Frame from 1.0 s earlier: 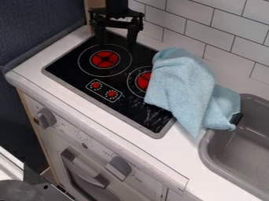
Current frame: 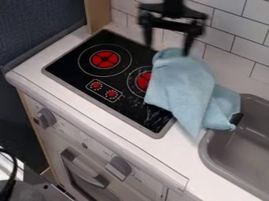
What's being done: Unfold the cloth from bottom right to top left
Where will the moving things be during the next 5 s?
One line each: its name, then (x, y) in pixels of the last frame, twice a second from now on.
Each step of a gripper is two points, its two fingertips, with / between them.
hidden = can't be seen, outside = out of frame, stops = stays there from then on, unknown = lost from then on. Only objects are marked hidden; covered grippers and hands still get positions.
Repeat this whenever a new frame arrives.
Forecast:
light blue cloth: (190, 91) (190, 93) (189, 97) (189, 97) (188, 93) (178, 82) (164, 75) (153, 73) (150, 73) (148, 73) (147, 74)
black robot gripper: (149, 48)/(185, 56) (181, 75)/(218, 85) (182, 101)/(217, 111) (190, 104)/(205, 108) (187, 90)/(197, 92) (140, 58)/(150, 59) (98, 44)/(108, 46) (84, 47)/(96, 48) (84, 47)/(100, 48) (91, 37)/(116, 39) (99, 28)/(132, 31)

